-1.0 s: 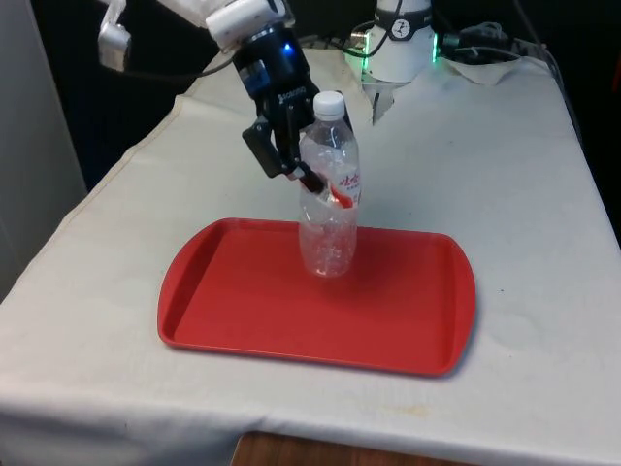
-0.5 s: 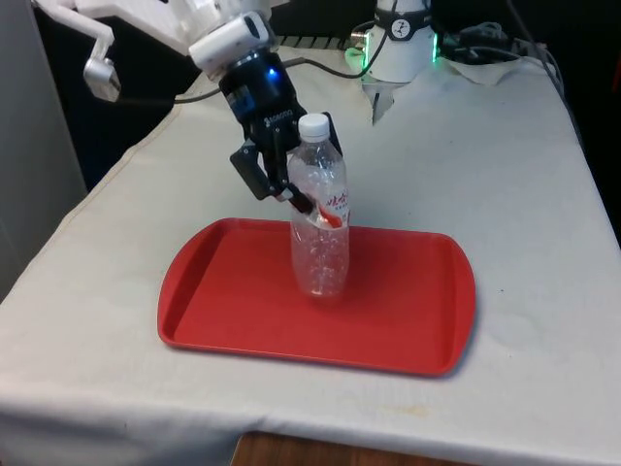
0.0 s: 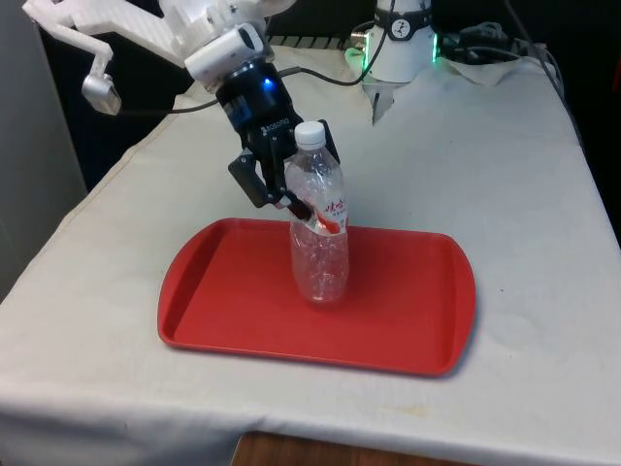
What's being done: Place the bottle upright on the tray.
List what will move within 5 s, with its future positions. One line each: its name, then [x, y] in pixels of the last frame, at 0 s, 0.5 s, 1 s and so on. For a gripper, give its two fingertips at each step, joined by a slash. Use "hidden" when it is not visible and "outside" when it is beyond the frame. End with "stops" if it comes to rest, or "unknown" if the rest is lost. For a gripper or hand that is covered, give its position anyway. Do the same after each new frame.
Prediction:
black two-finger gripper: [307, 216]/[336, 197] [308, 218]/[337, 199] [309, 220]/[338, 202] [308, 222]/[337, 204] [305, 223]/[335, 205] [304, 224]/[334, 206] [304, 226]/[335, 207] [292, 232]/[338, 202] [283, 231]/[340, 197] [277, 219]/[339, 186] [273, 204]/[335, 173]

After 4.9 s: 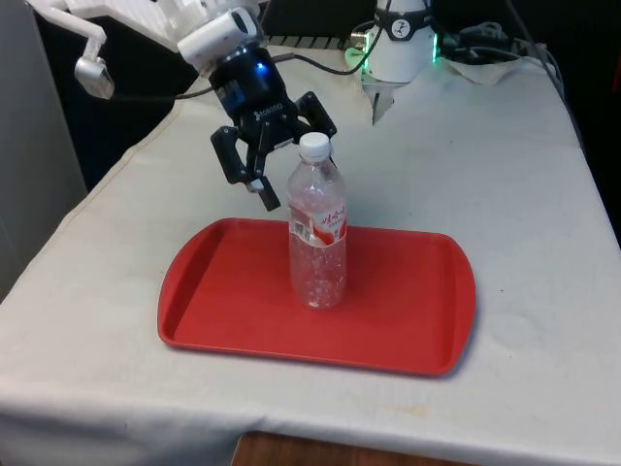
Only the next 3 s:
black two-finger gripper: [274, 208]/[337, 176] [270, 190]/[330, 160] [264, 176]/[324, 149] [258, 162]/[318, 137] [252, 148]/[312, 126] [249, 134]/[308, 114] [247, 122]/[306, 105]

